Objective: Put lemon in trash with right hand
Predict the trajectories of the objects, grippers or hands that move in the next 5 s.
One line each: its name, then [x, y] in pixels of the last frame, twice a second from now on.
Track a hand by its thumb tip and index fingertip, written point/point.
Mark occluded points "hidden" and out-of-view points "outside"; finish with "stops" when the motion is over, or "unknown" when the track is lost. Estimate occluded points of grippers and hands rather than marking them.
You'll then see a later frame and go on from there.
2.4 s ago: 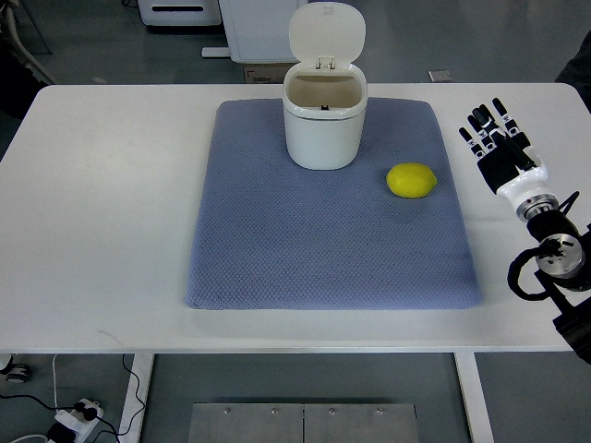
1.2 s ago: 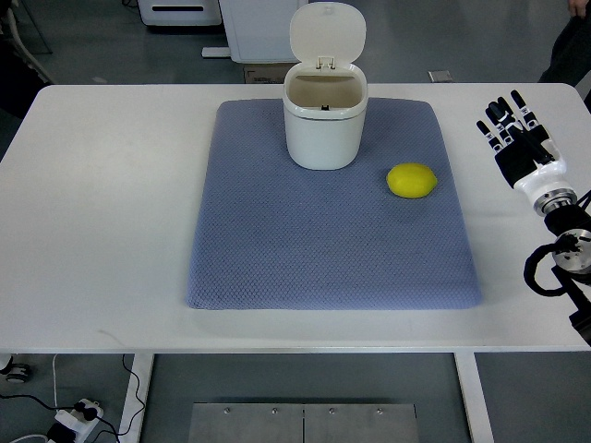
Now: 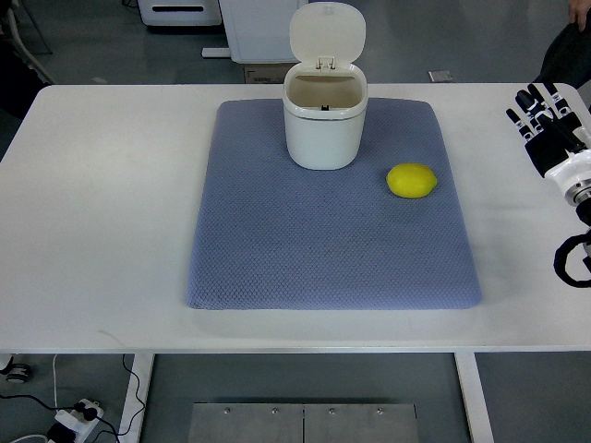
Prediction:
black and white five-fingered robot hand: [521, 92]/[546, 81] [509, 103]/[537, 79] [496, 120]/[520, 80] [481, 146]/[491, 84] [478, 156]/[474, 85] [475, 157]/[459, 85] [473, 153]/[453, 82] [462, 142]/[443, 69] [451, 161]/[420, 94] [438, 178]/[403, 118] [429, 193]/[396, 137]

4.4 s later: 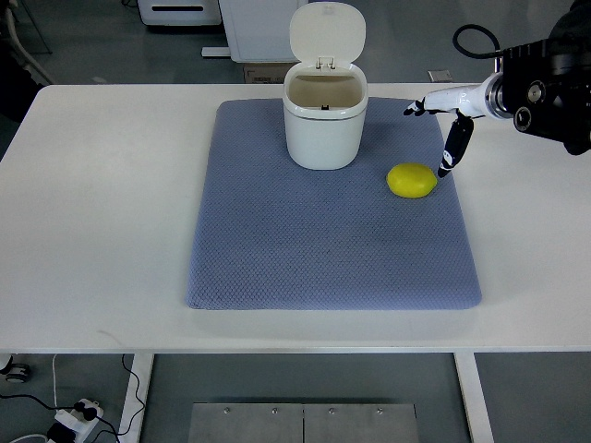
yellow lemon: [412, 181] [412, 181] [412, 181] [412, 181] [412, 182] [412, 183] [413, 184] [414, 186] [418, 176] [430, 131] [416, 87]
black and white five-fingered robot hand: [440, 175]/[404, 113] [431, 190]/[397, 133] [423, 205]/[390, 153] [415, 205]/[386, 162] [408, 202]/[383, 168] [404, 199]/[382, 172] [405, 200]/[385, 176] [404, 202]/[387, 179] [406, 192]/[391, 169] [417, 147]/[403, 123] [401, 103]/[388, 78]

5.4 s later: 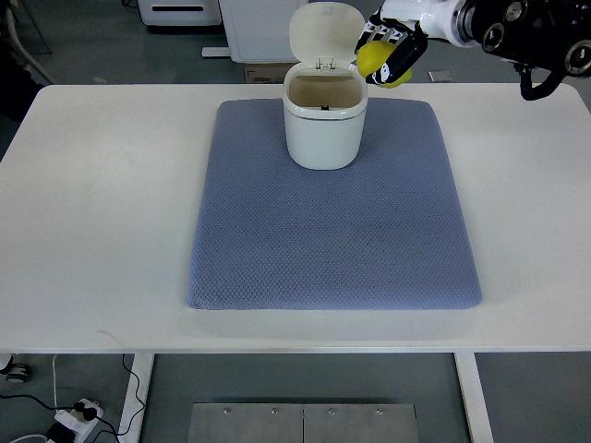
yellow lemon: [384, 64] [351, 60] [334, 62] [336, 66] [342, 71] hidden hidden hidden hidden hidden hidden
black and white five-fingered robot hand: [368, 80]/[356, 52] [335, 76]/[324, 47] [317, 78]/[307, 49] [319, 81]/[310, 52] [324, 85]/[318, 55] [324, 85]/[314, 55] [324, 87]/[311, 56] [351, 74]/[340, 50] [411, 61]/[404, 36] [415, 54]/[431, 5] [422, 64]/[458, 32]

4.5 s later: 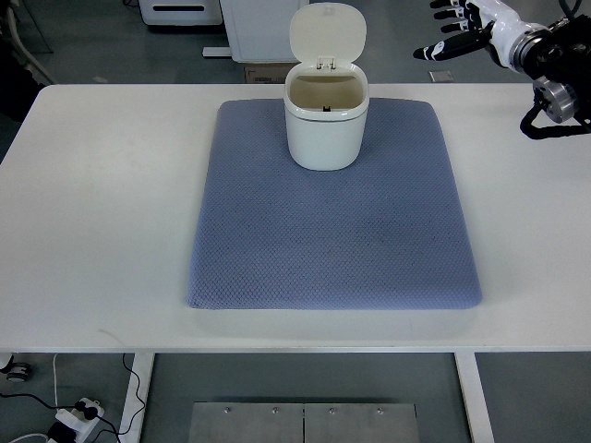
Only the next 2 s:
black and white five-fingered robot hand: [415, 54]/[431, 5] [422, 64]/[458, 32] [430, 75]/[484, 58] [441, 78]/[491, 74] [453, 79]/[499, 78]

